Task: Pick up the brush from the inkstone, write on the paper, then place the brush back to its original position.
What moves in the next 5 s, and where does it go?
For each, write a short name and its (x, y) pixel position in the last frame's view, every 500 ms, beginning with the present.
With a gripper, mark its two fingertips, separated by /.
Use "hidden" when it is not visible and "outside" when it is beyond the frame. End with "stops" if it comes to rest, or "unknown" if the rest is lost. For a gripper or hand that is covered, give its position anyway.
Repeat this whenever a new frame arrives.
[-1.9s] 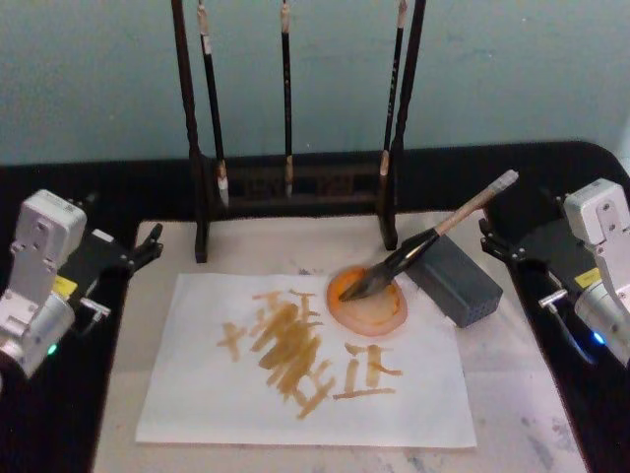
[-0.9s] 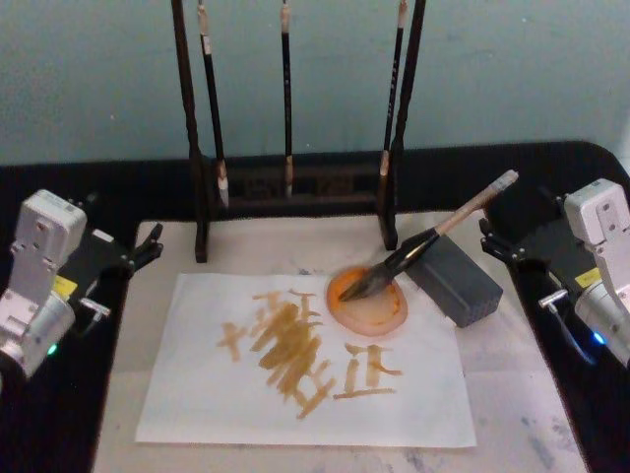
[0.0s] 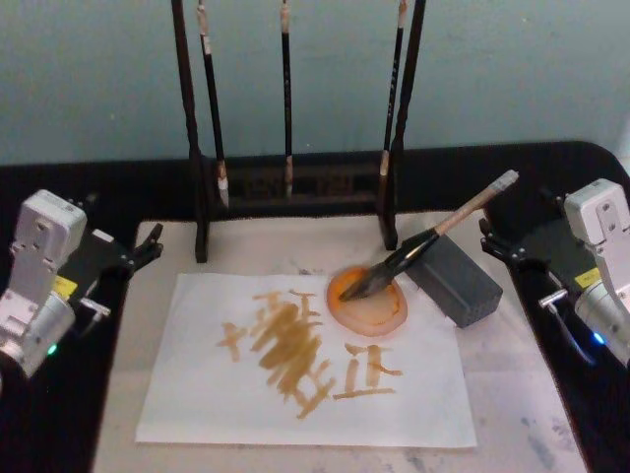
robot's right gripper: (482, 219)/(540, 187) (482, 219)/(540, 187) (486, 220)/(544, 191) (478, 225)/(533, 209) (465, 213)/(511, 219) (456, 201)/(495, 216) (442, 190)/(478, 208) (438, 194)/(474, 213) (438, 193)/(473, 211) (443, 196)/(467, 208) (453, 201)/(461, 205)

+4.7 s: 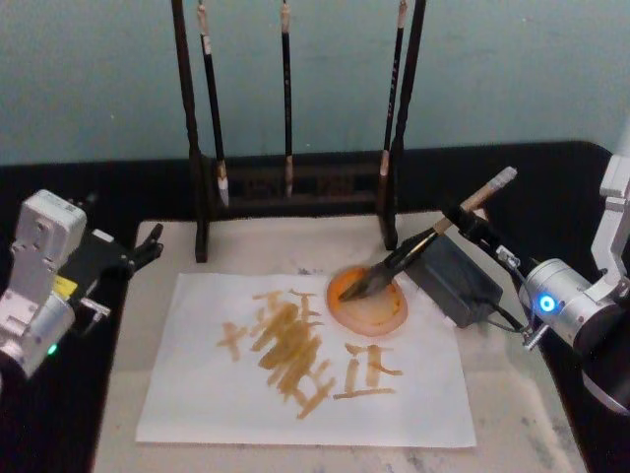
large calligraphy brush: (423, 239) (422, 237) (422, 236) (421, 227) (420, 212) (425, 215) (440, 237) (442, 260) (439, 266) (436, 272) (439, 275)
robot's right gripper: (447, 198)/(464, 207) (453, 202)/(460, 205) (454, 202)/(461, 205) (451, 185)/(459, 187) (441, 170)/(449, 169) (434, 179)/(443, 174) (445, 207)/(455, 199) (444, 236)/(454, 228) (441, 245)/(450, 236) stops

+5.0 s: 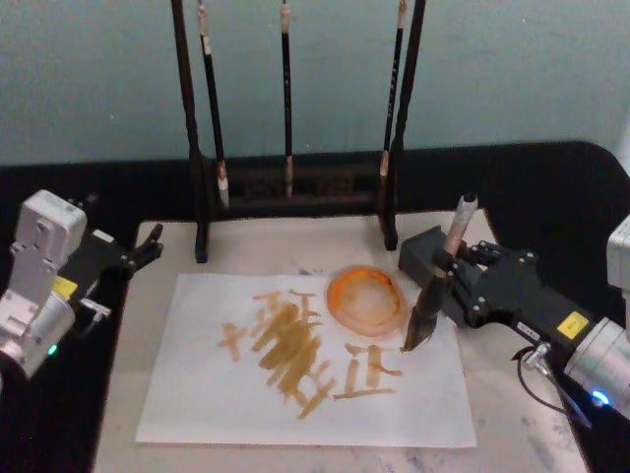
large calligraphy brush: (439, 275) (450, 279) (462, 282) (468, 277) (468, 250) (461, 213) (445, 202) (433, 212) (430, 216) (425, 220) (424, 226)
robot's right gripper: (437, 247)/(447, 239) (448, 252)/(458, 243) (460, 254)/(470, 245) (467, 254)/(477, 245) (471, 220)/(482, 212) (473, 173)/(483, 168) (471, 158)/(478, 157) (464, 170)/(469, 171) (461, 175)/(465, 178) (456, 180)/(460, 184) (455, 187)/(459, 190)

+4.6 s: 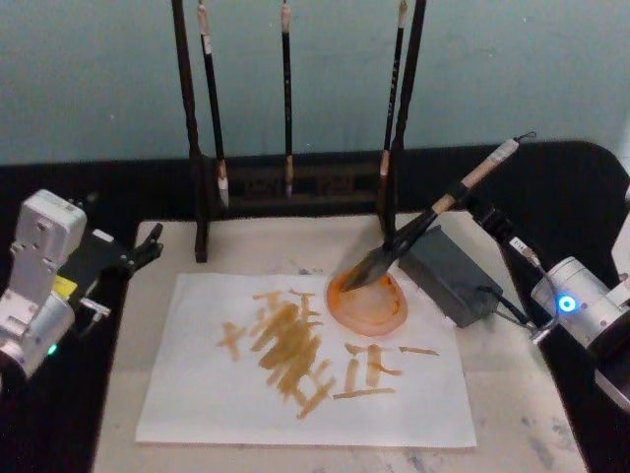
large calligraphy brush: (424, 221) (424, 227) (423, 232) (423, 234) stops
robot's right gripper: (455, 182)/(459, 185) (455, 188)/(459, 192) (455, 194)/(459, 197) (454, 196)/(459, 199) (455, 196)/(459, 199) (447, 190)/(463, 201) (444, 188)/(468, 205) (445, 190)/(469, 207) (466, 206)/(492, 222) (476, 221)/(523, 223) (460, 212)/(524, 198)

